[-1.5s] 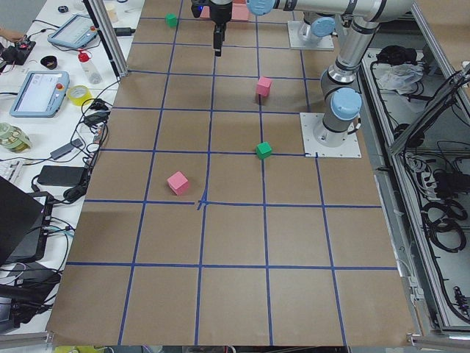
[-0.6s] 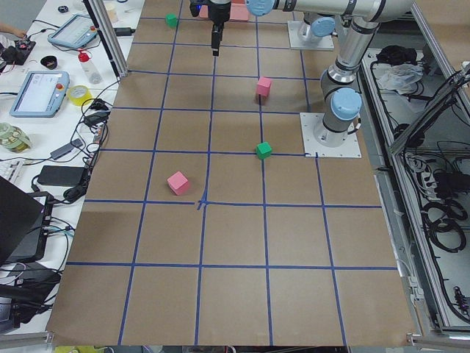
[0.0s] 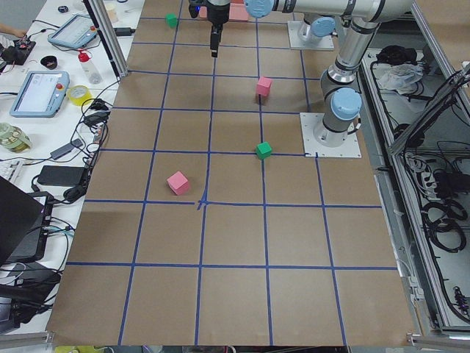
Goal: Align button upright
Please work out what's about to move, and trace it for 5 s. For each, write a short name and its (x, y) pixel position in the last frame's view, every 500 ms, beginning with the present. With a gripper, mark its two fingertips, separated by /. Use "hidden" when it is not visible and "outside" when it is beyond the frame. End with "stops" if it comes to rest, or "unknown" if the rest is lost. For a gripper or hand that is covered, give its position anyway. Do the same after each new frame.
robot's right gripper: outside outside outside outside outside outside (226, 6)/outside (227, 10)/(229, 4) (227, 14)/(229, 8) (228, 14)/(229, 11) (228, 4)/(229, 2)

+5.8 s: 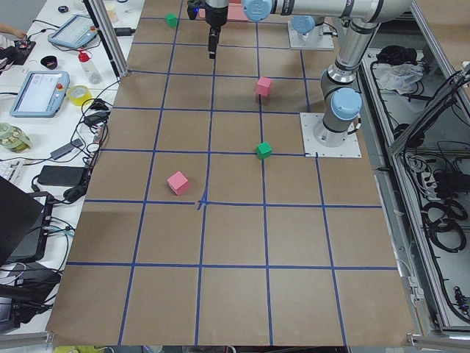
robot's right gripper: outside outside outside outside (222, 1)/outside (221, 1)/outside outside (218, 1)/outside (213, 4)/outside stops

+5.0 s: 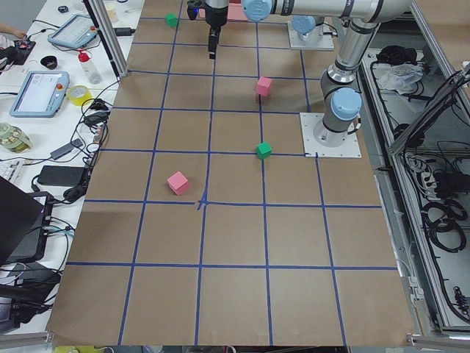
robot's right gripper: (211, 7)/(217, 0) (212, 6)/outside (214, 5)/outside (216, 4)/outside (217, 3)/outside (220, 5)/outside (223, 6)/(213, 1) (224, 7)/(213, 2) (226, 10)/(216, 6) (228, 11)/(217, 7) (230, 14)/(220, 10)

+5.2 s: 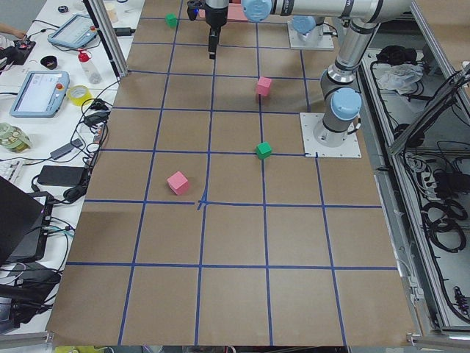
yellow-capped push button: hidden hidden hidden hidden hidden hidden (195, 27) (196, 34) (195, 39) (194, 46) (197, 61)
robot's left gripper: (213, 59)/(216, 45) (213, 59)/(216, 45) (213, 59)/(216, 45) (213, 59)/(216, 45) (213, 59)/(216, 45) (213, 59)/(216, 46) (214, 61)/(217, 47) (216, 63)/(219, 49) (215, 66)/(218, 52) (212, 70)/(215, 57) (212, 73)/(215, 59)
robot's right gripper: (230, 14)/(221, 11) (229, 12)/(225, 11) (227, 5)/(223, 3) outside outside (207, 11)/(203, 7) (205, 30)/(198, 28) (201, 35)/(194, 36) (198, 42)/(193, 45) (191, 43)/(188, 48) (191, 58)/(190, 64)

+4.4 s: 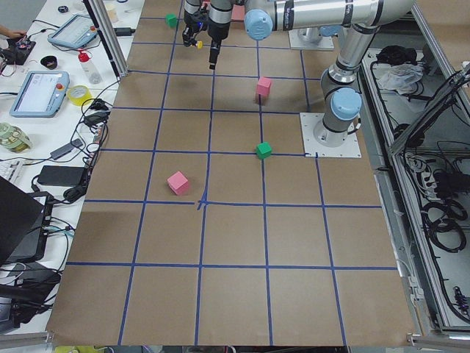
yellow-capped push button: (194, 43) (197, 58) (199, 73) (200, 77) stops
robot's left gripper: (212, 69)/(215, 56) (212, 72)/(215, 58) (212, 76)/(215, 62) (213, 81)/(216, 68) (216, 82)/(219, 69) (220, 83)/(222, 70) (222, 85)/(224, 72) (220, 83)/(223, 70) (216, 84)/(219, 71) (211, 85)/(215, 71) (208, 83)/(211, 70)
robot's right gripper: (191, 41)/(188, 45) (191, 56)/(190, 61) (193, 70)/(193, 75) (196, 75)/(197, 81) (203, 63)/(203, 74) (205, 37)/(197, 44) (199, 14)/(183, 10) (198, 5)/outside outside outside outside

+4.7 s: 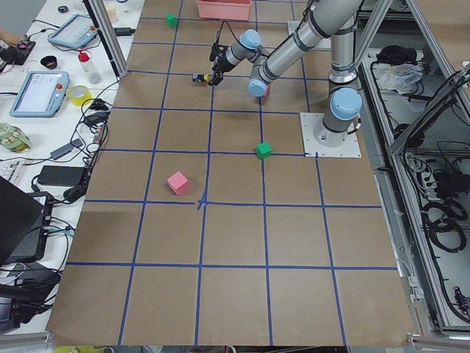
robot's left gripper: (210, 85)/(213, 71) (207, 82)/(210, 68) (204, 80)/(207, 66) (199, 80)/(203, 68) (201, 81)/(204, 70) (202, 82)/(205, 70) (202, 81)/(205, 72) (201, 80)/(204, 72) (202, 81)/(204, 74) (202, 81)/(203, 76) (198, 76)/(200, 71)

